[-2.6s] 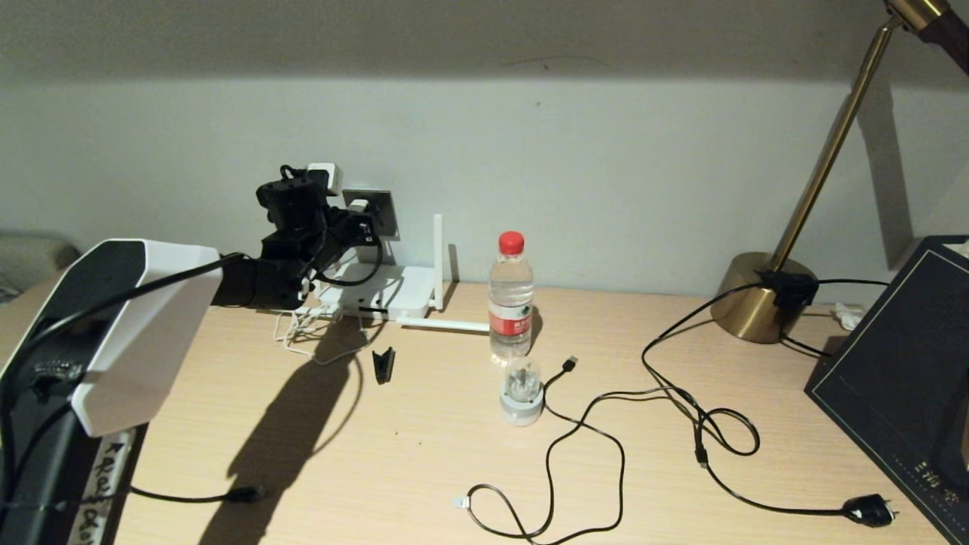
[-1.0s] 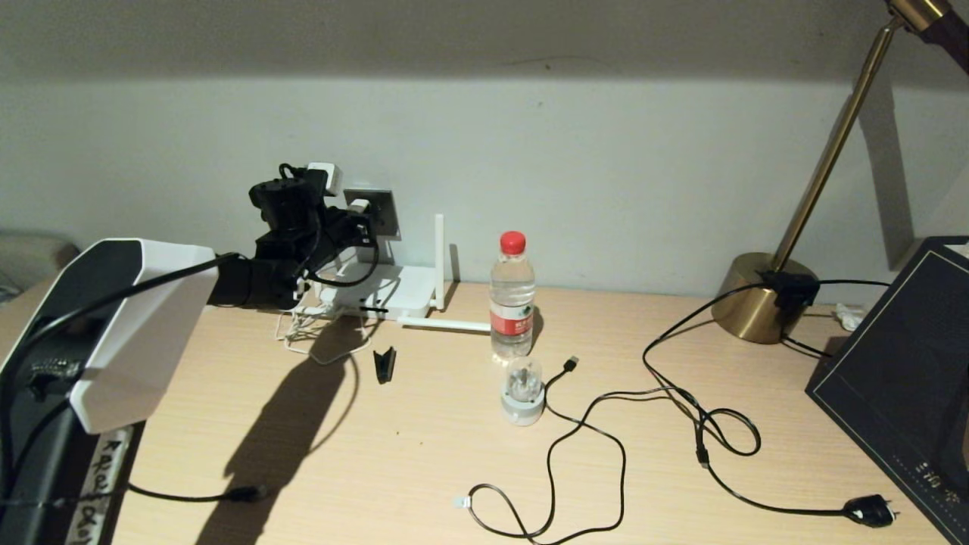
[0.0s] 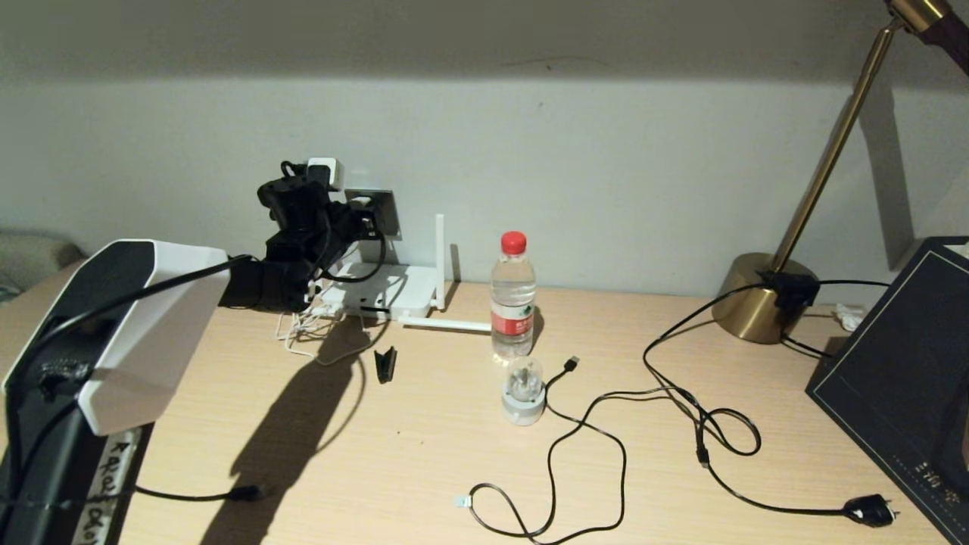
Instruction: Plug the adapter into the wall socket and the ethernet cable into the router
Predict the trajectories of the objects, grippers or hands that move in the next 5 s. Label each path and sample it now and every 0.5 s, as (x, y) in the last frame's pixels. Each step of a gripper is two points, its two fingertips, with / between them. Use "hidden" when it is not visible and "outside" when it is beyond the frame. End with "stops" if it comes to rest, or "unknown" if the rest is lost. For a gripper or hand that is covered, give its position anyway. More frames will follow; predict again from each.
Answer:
white power adapter: (359, 210) hidden hidden hidden hidden hidden hidden (341, 439) stops
robot's left gripper: (374, 194)/(390, 195) (377, 207)/(394, 208) (357, 216)/(377, 218) (314, 332)/(335, 336) (316, 362)/(337, 364) (319, 407)/(340, 409) (320, 416)/(341, 419) (308, 416)/(358, 421) (307, 422)/(368, 429) (302, 412)/(369, 420) (318, 367)/(385, 387)

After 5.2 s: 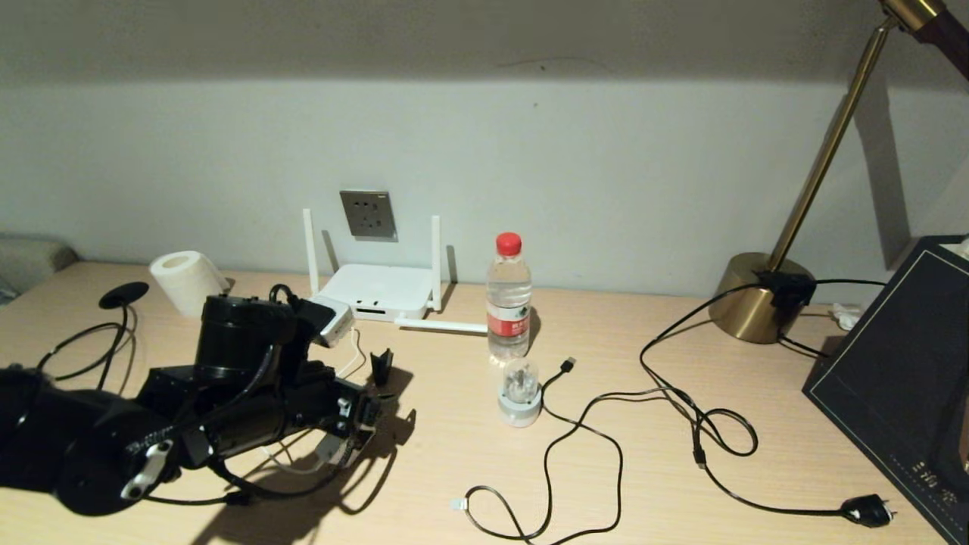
white power adapter: (342, 441) (346, 441) (347, 441) (347, 441) (347, 441) (347, 441) (347, 441) (349, 442) (353, 444) (350, 440) (339, 371)
robot's left gripper: (325, 366)/(389, 394) (314, 385)/(372, 432) (300, 402)/(351, 462) (313, 400)/(362, 457) (318, 404)/(363, 464) (322, 409)/(365, 470) (332, 409)/(372, 470) (327, 409)/(366, 470) (337, 423)/(357, 453) (341, 435)/(350, 449) (325, 371)/(339, 381)

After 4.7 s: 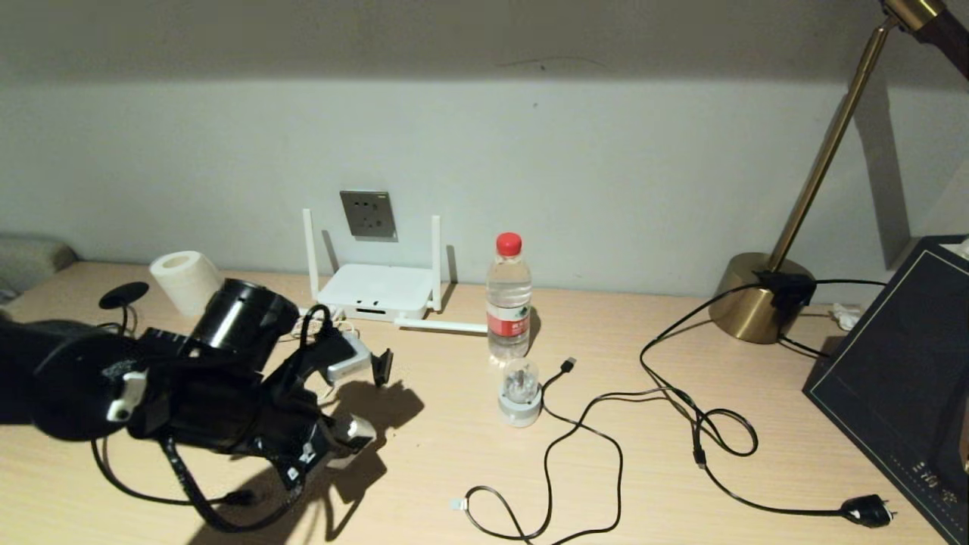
white power adapter: (348, 438) (334, 338) (329, 273) (331, 247) (336, 244) (341, 237) (344, 232) (347, 229) stops
robot's left gripper: (335, 426)/(344, 440) (322, 335)/(338, 342) (328, 261)/(344, 262) (331, 252)/(345, 253) (337, 248)/(350, 248) (341, 242)/(354, 244) (345, 235)/(358, 235) (348, 232)/(361, 233) stops

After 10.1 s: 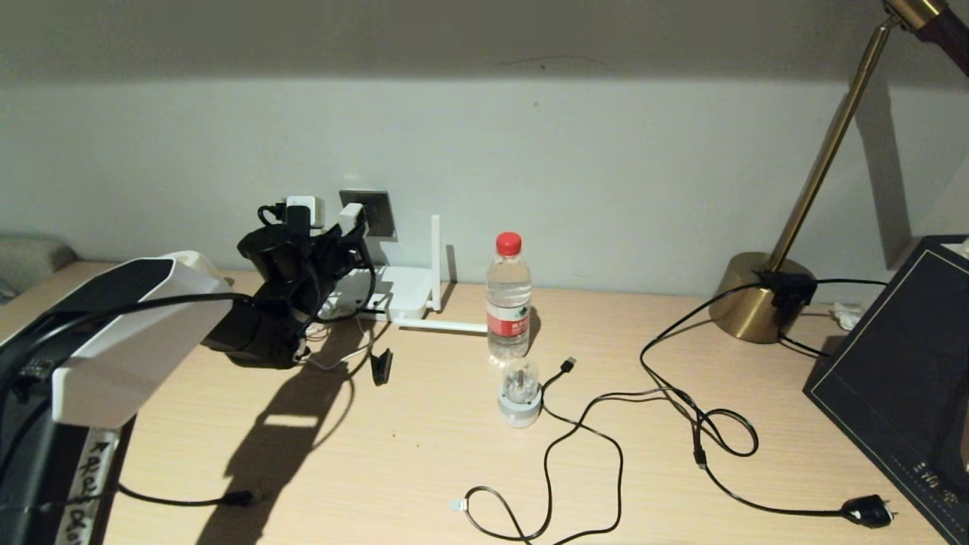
robot's left gripper: (350, 222)/(362, 223) (350, 221)/(363, 222) (351, 220)/(363, 221) (352, 221)/(365, 222) (353, 219)/(365, 220) (355, 218)/(367, 218) (358, 215)/(370, 215) (360, 214)/(372, 214) (360, 216)/(372, 216) (347, 212)/(381, 213) (334, 211)/(383, 212)

